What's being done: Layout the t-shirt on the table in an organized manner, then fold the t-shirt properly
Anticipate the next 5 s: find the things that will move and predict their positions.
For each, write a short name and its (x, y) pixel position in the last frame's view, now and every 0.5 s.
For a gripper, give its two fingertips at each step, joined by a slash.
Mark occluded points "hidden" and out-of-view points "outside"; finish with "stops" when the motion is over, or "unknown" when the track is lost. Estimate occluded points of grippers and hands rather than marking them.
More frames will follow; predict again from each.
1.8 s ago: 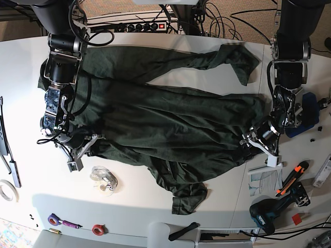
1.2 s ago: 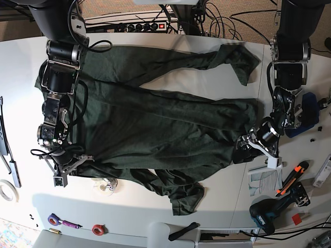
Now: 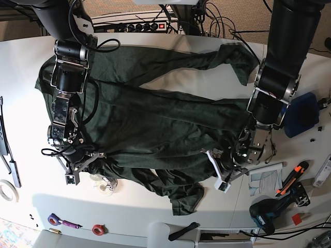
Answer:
robot's left gripper: (212, 174)/(208, 172) (215, 167)/(214, 167) (230, 167)/(229, 167) (240, 168)/(239, 168) (239, 166)/(238, 166) (238, 166)/(237, 166) (238, 166)/(237, 166) (238, 166)/(237, 166) (238, 166)/(237, 166) (243, 177)/(234, 173) (228, 181)/(228, 181)
robot's right gripper: (90, 165)/(89, 165) (72, 167)/(71, 167) (66, 167)/(65, 167) (59, 173)/(54, 172) (103, 169)/(91, 171) (95, 159)/(94, 159) (81, 185)/(80, 185) (69, 195)/(68, 195) (71, 190)/(56, 189) (73, 174)/(73, 174) (75, 145)/(75, 145)

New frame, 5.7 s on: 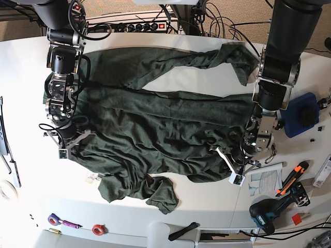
robot's left gripper: (225, 172)/(224, 172) (233, 181)/(233, 181) (220, 192)/(215, 189) (219, 131)/(216, 129) (234, 115)/(231, 113) (248, 125)/(245, 124) (258, 115)/(256, 113) (271, 99)/(269, 98) (267, 93)/(266, 91) (297, 129)/(292, 126) (320, 135)/(315, 133)
robot's right gripper: (77, 147)/(77, 147) (57, 149)/(57, 149) (65, 174)/(60, 174) (77, 117)/(71, 119) (73, 73)/(69, 74) (71, 62)/(71, 62) (70, 59)/(70, 59) (64, 50)/(64, 50) (58, 47)/(58, 47) (68, 44)/(60, 45) (50, 47)/(45, 45)

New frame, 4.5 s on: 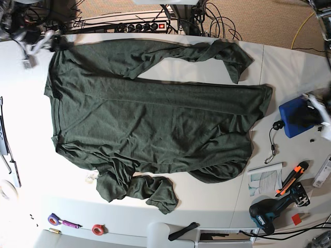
robot's left gripper: (297, 129)/(292, 126) (320, 135)/(315, 133) (320, 135)/(315, 133) (320, 135)/(315, 133) (320, 135)/(315, 133) (320, 135)/(315, 133) (320, 135)/(315, 133) (302, 98)/(294, 96) (268, 70)/(259, 68) (244, 62)/(236, 58) (242, 54)/(242, 54)
robot's right gripper: (68, 44)/(60, 45) (50, 47)/(45, 45) (61, 51)/(58, 47) (67, 50)/(66, 46) (78, 57)/(74, 52) (86, 47)/(80, 42) (95, 54)/(90, 51) (98, 50)/(98, 50) stops

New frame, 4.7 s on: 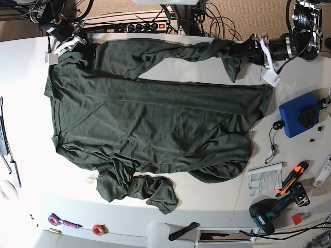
dark green long-sleeved t-shirt: (145, 117) (145, 116) (144, 115) (141, 112) (141, 111) (141, 112) (143, 119) stops
robot's left gripper: (237, 56)/(232, 53) (254, 54)/(253, 53) (270, 57)/(269, 57) (277, 58)/(276, 58) (277, 62)/(276, 61) (277, 62)/(276, 62) (277, 100)/(277, 100) (252, 101)/(251, 100) (258, 106)/(251, 100) (278, 117)/(268, 110) (306, 122)/(296, 117)
robot's right gripper: (98, 50)/(98, 50) (98, 45)/(97, 45) (65, 43)/(64, 43) (56, 32)/(56, 32) (57, 34)/(57, 34) (58, 37)/(58, 37) (54, 65)/(53, 65) (69, 72)/(68, 72) (74, 73)/(64, 73) (53, 72)/(44, 69) (25, 61)/(18, 56)

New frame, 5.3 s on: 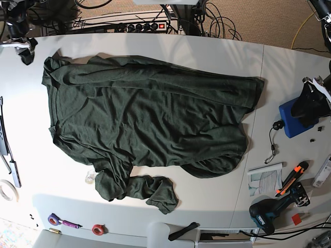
robot's left gripper: (305, 122)/(295, 117) (305, 122)/(295, 117) (305, 122)/(295, 117) (305, 122)/(295, 117) (305, 122)/(295, 117) (298, 107)/(287, 102) (266, 87)/(255, 86) (262, 90)/(252, 88) (259, 88)/(250, 86) (257, 89)/(248, 87) (256, 91)/(248, 89)
robot's right gripper: (34, 61)/(29, 55) (49, 64)/(44, 59) (58, 67)/(53, 62) (51, 69)/(46, 62) (59, 67)/(53, 61) (67, 68)/(66, 67) stops

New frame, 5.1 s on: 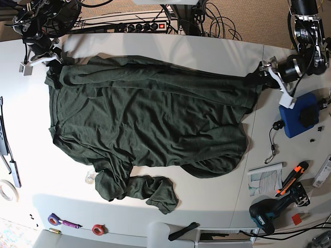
dark green long-sleeved t-shirt: (142, 120) (142, 120) (143, 114) (144, 108) (145, 104) (147, 100) (146, 107) (146, 115) (147, 117) (147, 114) (146, 110)
robot's left gripper: (255, 90)/(246, 88) (244, 91)/(243, 91) (253, 85)/(252, 85) (246, 65)/(246, 64) (264, 60)/(263, 60) (262, 65)/(261, 64) (248, 88)/(248, 87) (261, 111)/(261, 110) (262, 98)/(261, 98) (263, 94)/(262, 94) (266, 97)/(259, 93)
robot's right gripper: (64, 67)/(64, 66) (64, 67)/(64, 66) (68, 60)/(67, 60) (50, 47)/(49, 47) (47, 52)/(47, 52) (47, 62)/(46, 62) (39, 78)/(38, 77) (37, 87)/(36, 87) (38, 80)/(37, 79) (36, 78)/(36, 77) (35, 81)/(28, 78)

